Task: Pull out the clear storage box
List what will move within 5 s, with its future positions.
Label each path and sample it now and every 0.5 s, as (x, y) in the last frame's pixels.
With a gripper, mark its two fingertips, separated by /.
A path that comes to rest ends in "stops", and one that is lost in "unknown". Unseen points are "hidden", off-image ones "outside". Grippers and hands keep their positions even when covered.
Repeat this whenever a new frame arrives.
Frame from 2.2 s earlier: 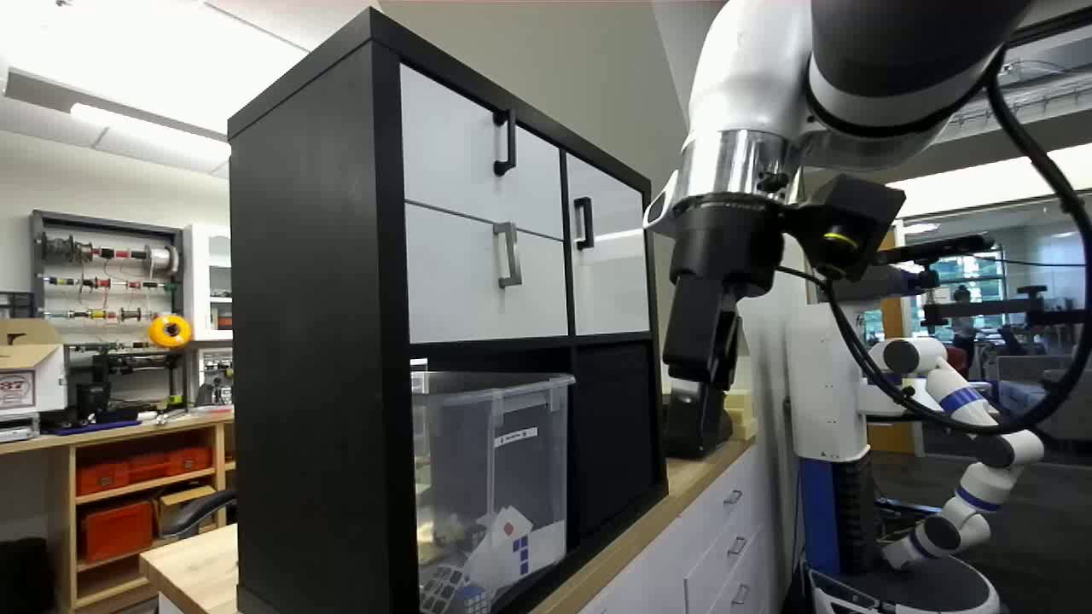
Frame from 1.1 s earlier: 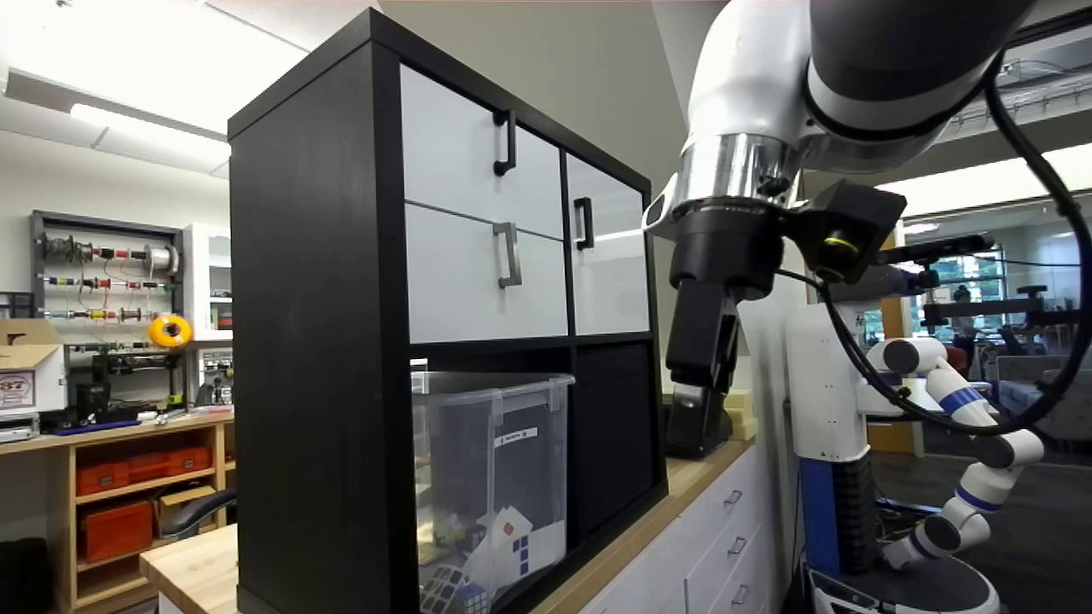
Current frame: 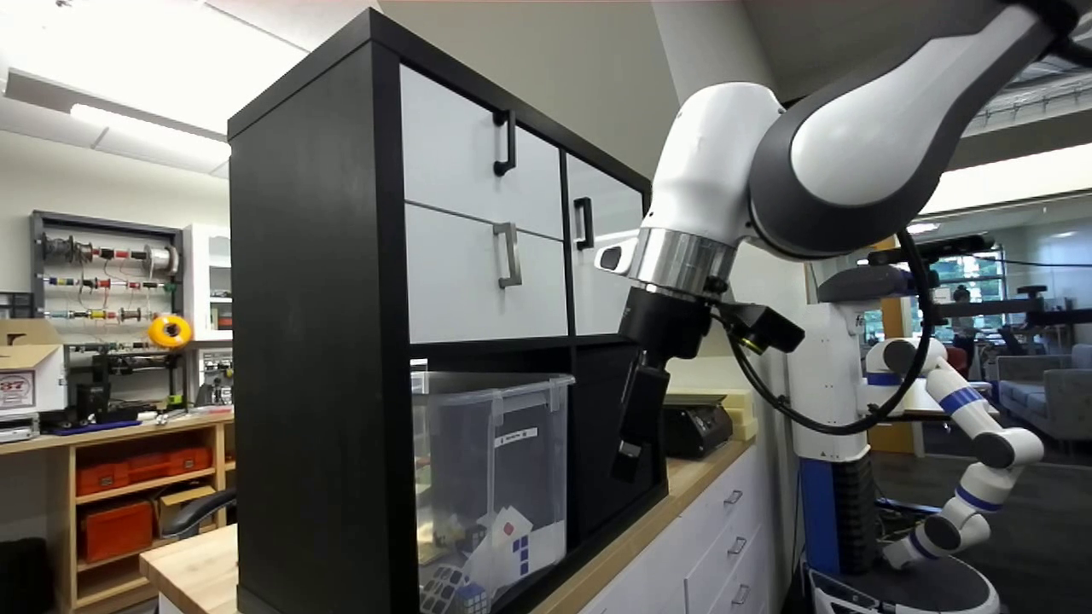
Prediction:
gripper: (623, 444)/(620, 478) (610, 447)/(605, 482) (610, 447)/(605, 482) (608, 445)/(605, 482) (588, 410)/(588, 449) (567, 397)/(570, 437) (533, 369)/(543, 414) (509, 350)/(524, 400) (485, 369)/(503, 422) (462, 380)/(480, 433) (453, 388)/(469, 435)

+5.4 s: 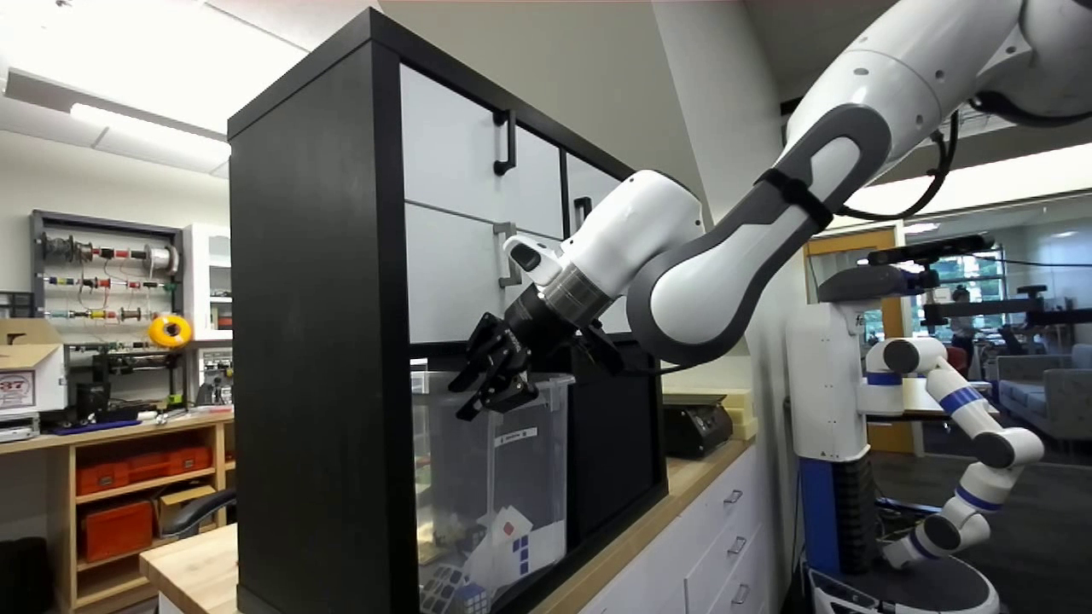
clear plastic storage box: (464, 495) (467, 495) (469, 496) (485, 500) (503, 503) (518, 507) stops
gripper: (454, 392)/(462, 418) (457, 396)/(462, 409) (463, 399)/(468, 412) (487, 399)/(493, 413) (522, 398)/(530, 414) (556, 395)/(565, 411) (563, 374)/(583, 413) (557, 371)/(594, 437) (545, 370)/(569, 418) (585, 330)/(596, 353) (622, 329)/(624, 343)

